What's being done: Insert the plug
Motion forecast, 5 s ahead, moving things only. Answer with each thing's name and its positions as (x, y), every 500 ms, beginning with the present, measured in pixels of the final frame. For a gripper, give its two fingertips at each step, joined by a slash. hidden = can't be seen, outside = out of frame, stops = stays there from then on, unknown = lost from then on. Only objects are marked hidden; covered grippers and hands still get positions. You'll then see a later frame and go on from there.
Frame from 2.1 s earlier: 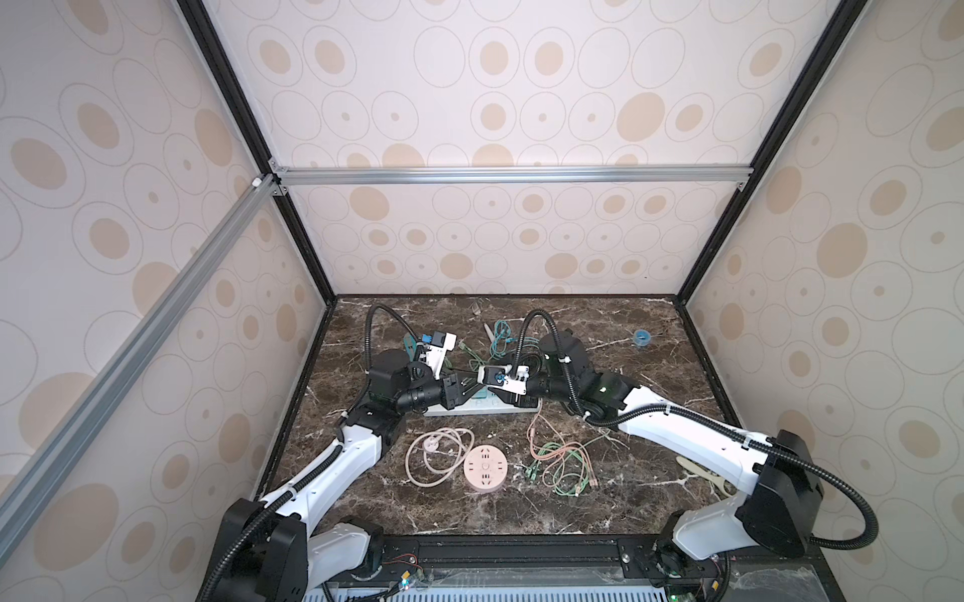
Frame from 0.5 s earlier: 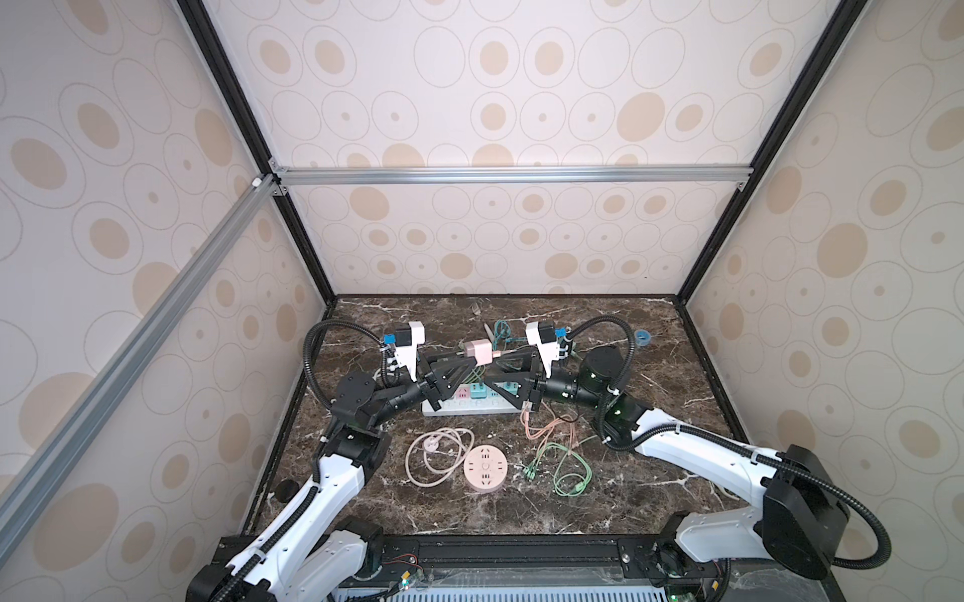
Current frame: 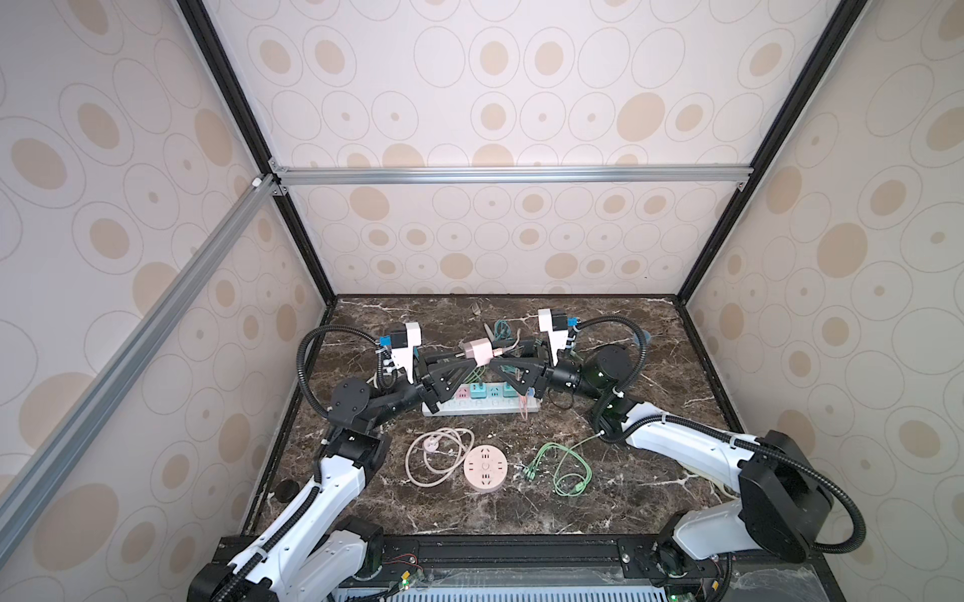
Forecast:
pink charger plug: (480, 352) (479, 354) (479, 355) (477, 358) (492, 364) (518, 378) (516, 416) (503, 444) (493, 463) stops
robot's left gripper: (472, 355)/(475, 362) (472, 358)/(474, 365) (473, 358)/(475, 366) (473, 358)/(475, 366) (467, 362)/(477, 381) (455, 379)/(472, 386) (446, 414)/(460, 414) (451, 439)/(462, 437) (461, 457)/(470, 456) (462, 460)/(472, 459) (473, 448)/(480, 447)
robot's right gripper: (491, 361)/(492, 345) (489, 359)/(487, 344) (483, 360)/(480, 346) (480, 360)/(479, 353) (493, 363)/(494, 355) (519, 381)/(523, 373) (514, 421)/(517, 412) (503, 454)/(504, 444) (497, 473)/(498, 462) stops

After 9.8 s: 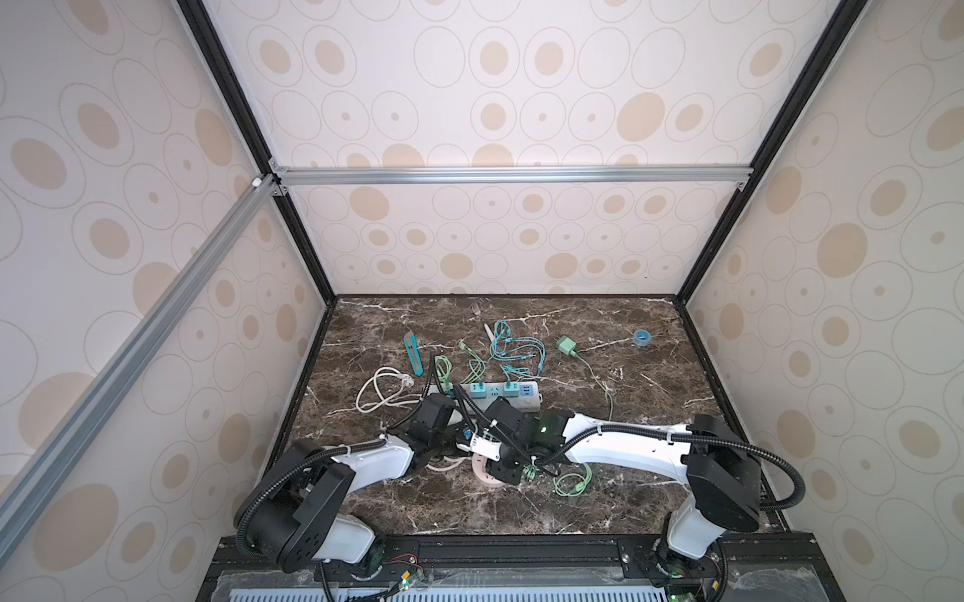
robot's left gripper: (477, 441)/(483, 441) (477, 441)/(483, 441) (477, 441)/(482, 441) (475, 441)/(480, 441) (470, 435)/(478, 435) (459, 427)/(471, 427) (453, 421)/(469, 421) (438, 414)/(464, 414) stops
robot's right gripper: (489, 470)/(492, 459) (489, 471)/(492, 461) (487, 472)/(490, 461) (487, 472)/(490, 461) (484, 474)/(488, 459) (480, 470)/(487, 449) (502, 434)/(514, 417) (545, 391)/(563, 383) (569, 354)/(583, 352) (566, 351)/(582, 346) (560, 351)/(577, 343)

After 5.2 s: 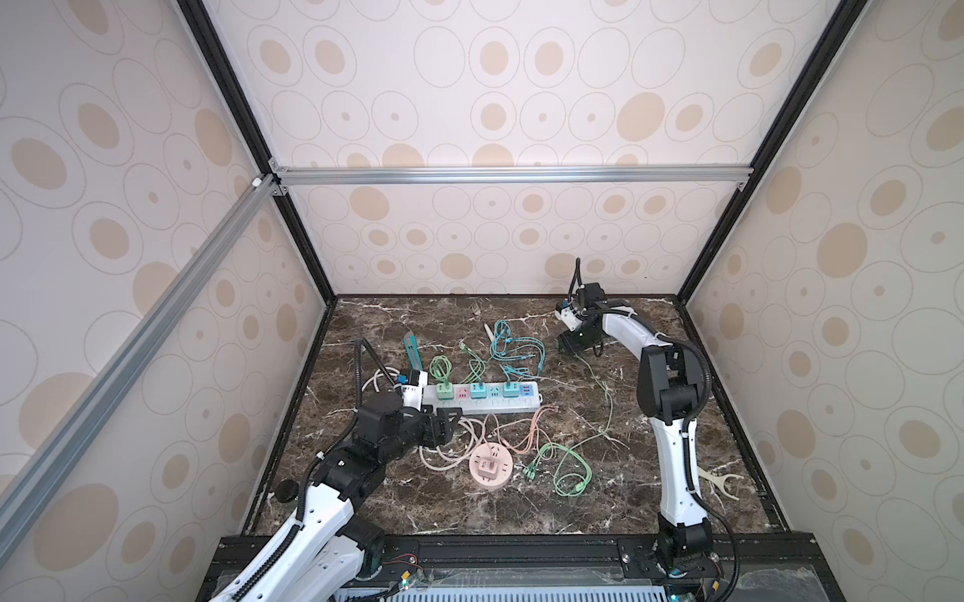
green charger plug: (566, 346) (566, 346) (565, 346) (570, 333) (545, 343) (517, 365) (498, 377) (496, 378) (498, 373) (496, 360) (494, 355)
robot's left gripper: (433, 408)/(460, 411) (435, 409)/(462, 412) (439, 405)/(465, 409) (456, 387)/(479, 392) (478, 375)/(496, 383) (490, 371)/(504, 379) (494, 373)/(504, 377) (496, 373)/(502, 375) (493, 366)/(499, 368) (487, 355)/(493, 357) (486, 350)/(491, 355)
robot's right gripper: (560, 352)/(576, 344) (559, 354)/(574, 347) (562, 356)/(573, 350) (569, 342)/(580, 333) (545, 352)/(553, 337) (519, 374)/(525, 355) (507, 386)/(511, 366) (504, 386)/(508, 367) (516, 379)/(532, 352) (517, 399)/(528, 378) (505, 385)/(508, 367)

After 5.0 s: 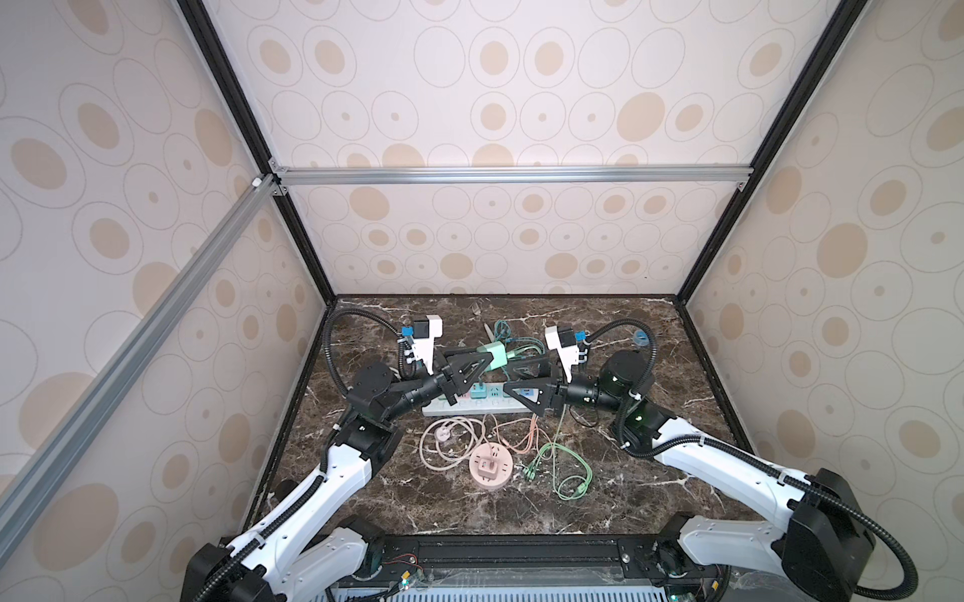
green charger plug: (494, 355) (496, 361) (497, 363) (497, 361) (499, 364) (514, 381) (522, 406) (512, 432) (503, 439) (498, 442) (496, 442)
robot's left gripper: (486, 350)/(491, 355) (489, 356)/(492, 362) (492, 357)/(494, 365) (492, 358)/(494, 365) (489, 358)/(494, 372) (469, 368)/(485, 383) (454, 399)/(469, 401) (452, 430)/(465, 430) (464, 449)/(474, 449) stops
robot's right gripper: (505, 385)/(508, 367) (502, 375)/(503, 356) (499, 370)/(499, 354) (496, 371)/(495, 360) (497, 374)/(497, 364) (515, 384)/(519, 376) (518, 417)/(523, 408) (510, 440)/(514, 430) (501, 448)/(504, 439) (498, 451)/(501, 441) (494, 451)/(497, 441)

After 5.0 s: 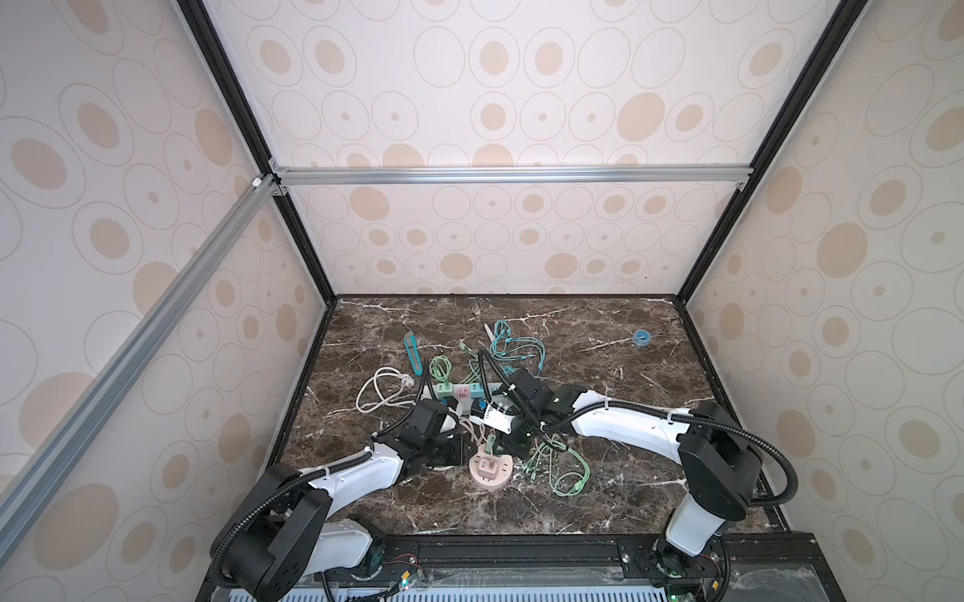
robot's left gripper: (469, 451)/(477, 451) (469, 451)/(477, 451) (468, 450)/(475, 450) (467, 448)/(474, 448) (465, 449)/(472, 448) (461, 429)/(467, 429) (439, 420)/(450, 419) (419, 408)/(445, 406) (395, 396)/(432, 392) (372, 382)/(413, 375) (354, 390)/(395, 380)
robot's right gripper: (494, 451)/(497, 441) (494, 451)/(497, 441) (493, 453)/(496, 443) (493, 453)/(495, 443) (493, 454)/(495, 443) (492, 456)/(495, 445) (488, 454)/(491, 443) (490, 452)/(493, 442) (497, 453)/(503, 434) (530, 434)/(543, 408) (560, 389)/(585, 371)

